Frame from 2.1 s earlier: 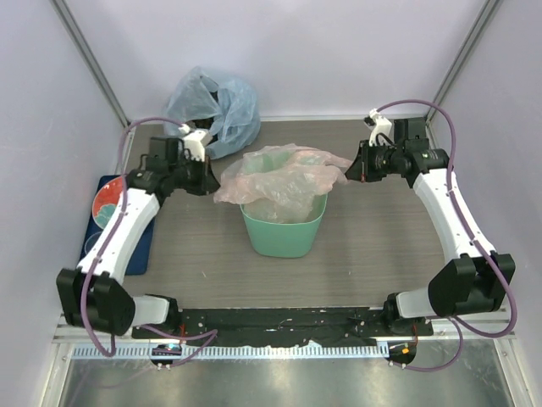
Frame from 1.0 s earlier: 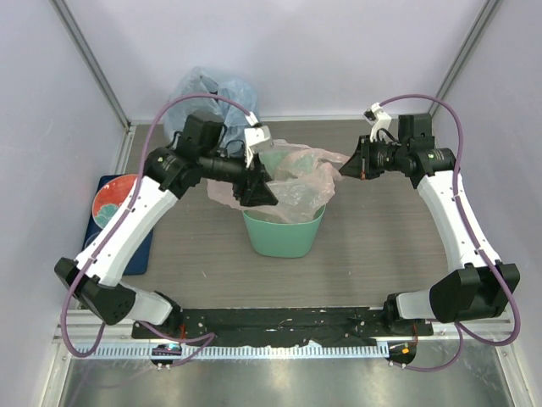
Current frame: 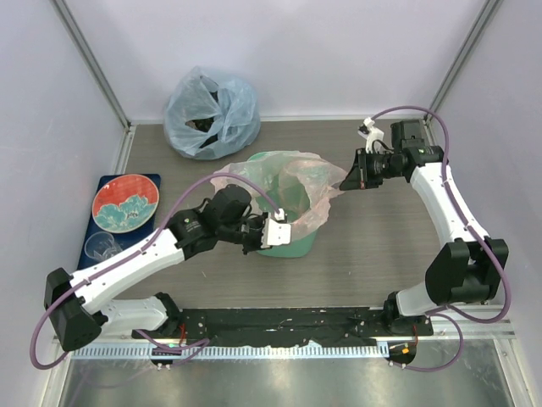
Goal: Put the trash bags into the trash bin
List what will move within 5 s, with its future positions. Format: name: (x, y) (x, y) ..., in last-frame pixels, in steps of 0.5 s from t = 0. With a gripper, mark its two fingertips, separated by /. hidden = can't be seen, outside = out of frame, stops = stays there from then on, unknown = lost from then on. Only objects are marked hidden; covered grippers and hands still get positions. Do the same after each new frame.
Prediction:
pink plastic trash bag: (281, 192) (285, 196) (290, 201) (290, 205) (286, 204) (281, 196) (276, 186) (276, 187) (277, 187) (278, 187) (277, 193)
robot's left gripper: (280, 244)/(280, 244) (284, 248)/(284, 248) (274, 257)/(273, 259) (270, 230)/(269, 258) (259, 167)/(271, 190) (246, 163)/(246, 163) (235, 159)/(235, 159) (238, 174)/(238, 174) (190, 166)/(204, 158) (217, 195)/(226, 186) (227, 214)/(227, 214)
robot's right gripper: (342, 187)/(342, 187) (352, 185)/(352, 185) (352, 183)/(352, 183) (350, 175)/(350, 175) (348, 169)/(348, 169) (344, 152)/(344, 152) (324, 152)/(324, 152) (321, 168)/(321, 168) (325, 176)/(325, 176) (326, 186)/(326, 186) (326, 207)/(326, 207)

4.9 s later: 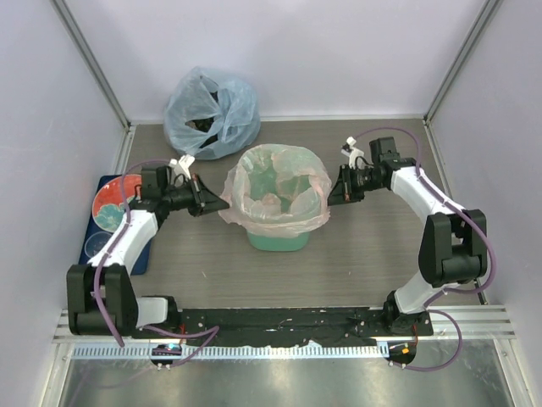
pink plastic trash bag: (277, 192) (276, 196) (274, 198) (274, 198) (274, 198) (275, 201) (276, 211) stops
robot's left gripper: (228, 205)/(228, 205) (221, 228)/(221, 228) (190, 210)/(210, 205) (189, 195)/(204, 213) (225, 191)/(229, 212) (237, 196)/(237, 196) (231, 218)/(231, 218) (218, 202)/(223, 223) (235, 198)/(237, 211) (238, 212)/(238, 212) (226, 201)/(232, 219)
robot's right gripper: (326, 203)/(326, 203) (329, 218)/(329, 218) (340, 202)/(356, 198) (343, 197)/(354, 176) (326, 205)/(326, 180) (324, 194)/(324, 193) (327, 207)/(327, 207) (337, 215)/(338, 195) (320, 204)/(319, 192) (321, 204)/(321, 204) (337, 215)/(338, 194)

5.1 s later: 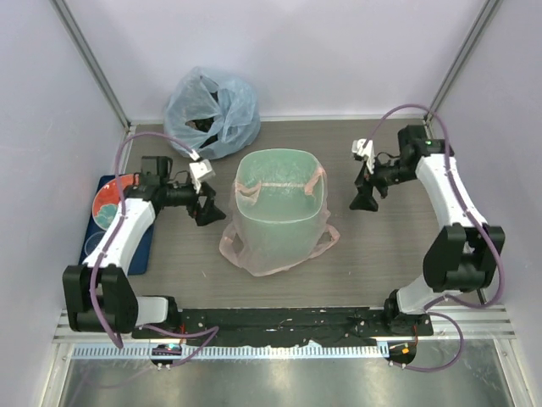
pink plastic trash bag: (279, 214) (279, 214) (277, 212) (278, 203) (279, 198) (277, 193) (277, 192) (279, 196) stops
robot's left gripper: (216, 194)/(225, 215) (198, 182)/(217, 194) (189, 182)/(212, 195) (188, 185)/(211, 198) (188, 186)/(211, 198) (189, 181)/(212, 192) (198, 175)/(216, 187) (227, 187)/(228, 188) (227, 197)/(227, 197) (212, 178)/(225, 190) (251, 144)/(265, 165)
robot's right gripper: (349, 207)/(353, 184) (280, 167)/(284, 155) (280, 205)/(281, 199) (283, 224)/(285, 220) (284, 232)/(286, 228) (277, 219)/(279, 214) (279, 218)/(279, 217) (279, 219)/(279, 219) (273, 206)/(273, 206) (257, 188)/(263, 177) (313, 117)/(331, 111)

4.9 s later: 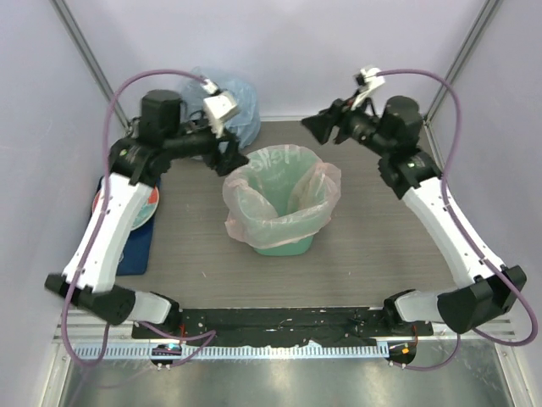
robot's left gripper: (236, 139)/(250, 160) (271, 205)/(274, 210) (264, 228)/(265, 230) (257, 241)/(258, 243) (256, 241)/(257, 244) (256, 245)/(258, 249) (255, 243)/(258, 248) (256, 237)/(260, 245) (273, 209)/(278, 220) (276, 178)/(285, 193) (239, 135)/(257, 146)
robot's right gripper: (301, 122)/(317, 113) (330, 132)/(350, 131) (326, 145)/(340, 144) (318, 159)/(330, 157) (312, 164)/(322, 161) (310, 160)/(321, 156) (313, 157)/(313, 157) (315, 156)/(316, 156) (314, 158)/(315, 158) (312, 160)/(316, 158) (300, 142)/(310, 134)

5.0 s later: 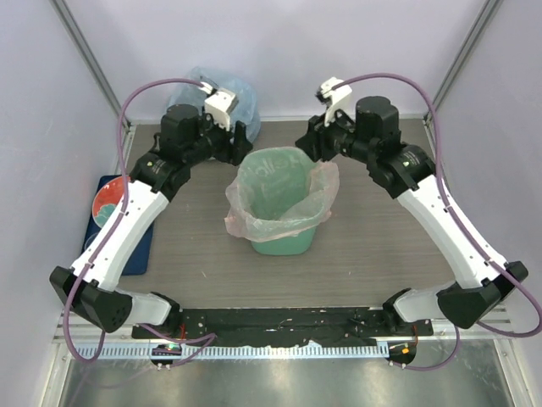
pink plastic trash bag: (282, 196) (280, 197) (280, 196) (279, 196) (279, 196) (279, 195) (279, 195) (279, 195) (279, 192) (279, 188) (279, 185)
robot's left gripper: (235, 134)/(253, 144) (226, 150)/(244, 155) (232, 159)/(250, 162) (232, 162)/(249, 164) (231, 163)/(249, 164) (232, 163)/(249, 164) (223, 154)/(241, 155) (211, 150)/(228, 148) (210, 157)/(227, 157) (214, 132)/(230, 137) (238, 144)/(244, 148)
robot's right gripper: (296, 144)/(304, 137) (285, 213)/(287, 210) (289, 230)/(289, 230) (299, 242)/(299, 242) (304, 246)/(304, 246) (298, 240)/(298, 240) (288, 225)/(288, 224) (293, 221)/(293, 215) (307, 246)/(307, 246) (350, 197)/(350, 197) (357, 208)/(358, 208)

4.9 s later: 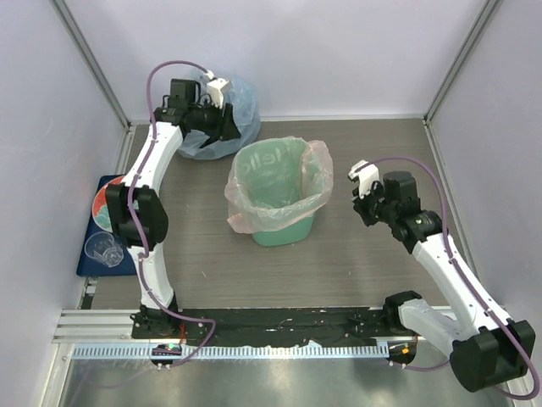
pink plastic trash bag: (279, 185) (281, 187) (281, 186) (279, 185) (292, 202) (297, 208) stops
green trash bin: (279, 192) (281, 192) (281, 191) (281, 190) (294, 204) (298, 210) (300, 213) stops
robot's left gripper: (234, 131)/(241, 135) (233, 185)/(238, 192) (214, 179)/(228, 186) (227, 129)/(237, 133) (245, 179)/(250, 185) (241, 131)/(250, 147) (285, 217)/(285, 223) (276, 227)/(276, 232) (266, 237)/(266, 242) (266, 235)/(265, 243) (266, 231)/(266, 240)
robot's right gripper: (356, 207)/(356, 207) (341, 218)/(341, 218) (312, 230)/(312, 230) (321, 189)/(321, 189) (346, 184)/(346, 184) (346, 181)/(348, 182) (343, 175)/(350, 178) (349, 181)/(356, 185) (349, 181)/(357, 187) (355, 180)/(361, 186) (356, 179)/(360, 184)

